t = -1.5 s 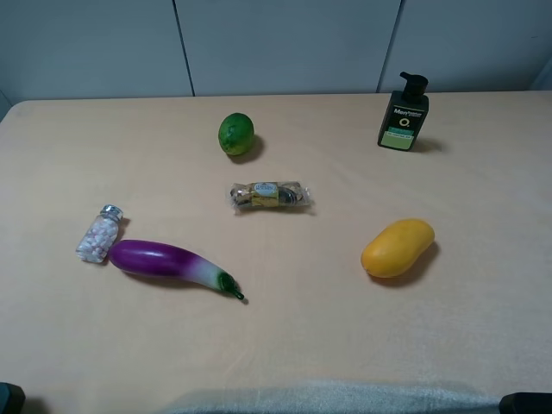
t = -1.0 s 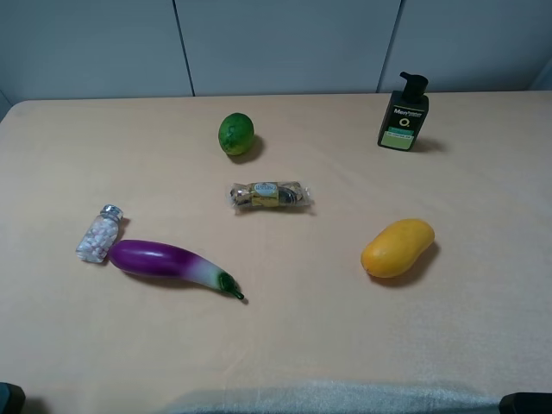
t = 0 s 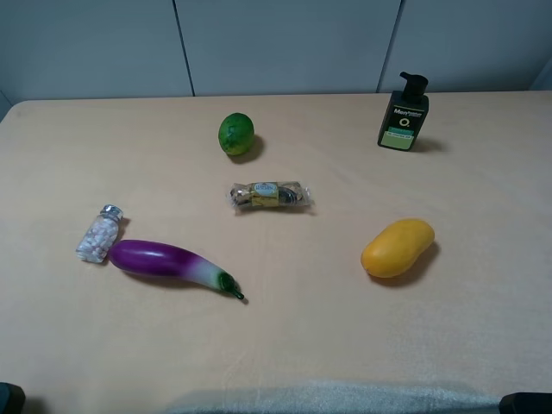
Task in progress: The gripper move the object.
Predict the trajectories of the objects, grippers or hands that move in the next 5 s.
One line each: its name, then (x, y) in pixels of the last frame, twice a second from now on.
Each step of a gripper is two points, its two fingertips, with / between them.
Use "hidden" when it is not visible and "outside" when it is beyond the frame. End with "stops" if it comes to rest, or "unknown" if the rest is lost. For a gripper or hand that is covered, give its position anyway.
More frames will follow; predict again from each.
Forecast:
black robot gripper: outside outside (18, 141)/(17, 138) (109, 146)/(107, 141) (185, 168)/(185, 155) (220, 196)/(225, 172) (243, 204)/(249, 182) (259, 213)/(265, 193) (263, 219)/(271, 198) stops

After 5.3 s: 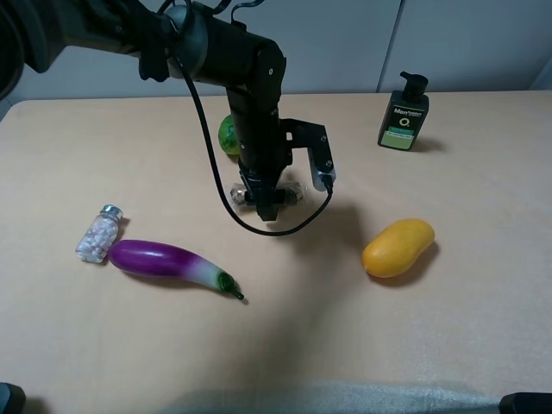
clear-wrapped pack of gold chocolates: (270, 195) (269, 196) (268, 198) (265, 188) (258, 165) (252, 142) (224, 114) (164, 77) (135, 68) (153, 101) (169, 119)
black robot gripper: (268, 220)/(276, 197) (267, 218)/(275, 196) (266, 216)/(273, 195) (265, 204)/(268, 184) (262, 179)/(259, 161) (259, 155)/(250, 137) (234, 125)/(219, 109) (175, 87)/(156, 73) (146, 77)/(125, 65) (162, 108)/(143, 99) (178, 124)/(160, 116)

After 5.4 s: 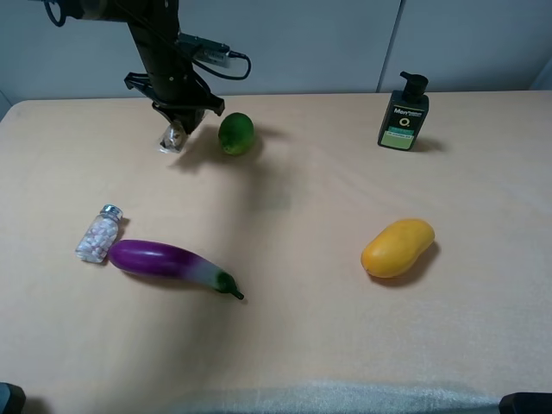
clear-wrapped pack of gold chocolates: (183, 129) (187, 132) (189, 139) stops
black robot gripper: (191, 134)/(173, 127) (194, 136)/(178, 129) (195, 143)/(179, 135) (195, 143)/(179, 135) (198, 145)/(176, 136) (196, 127)/(164, 115) (194, 109)/(151, 94) (174, 80)/(122, 65) (82, 12)/(25, 5) outside outside

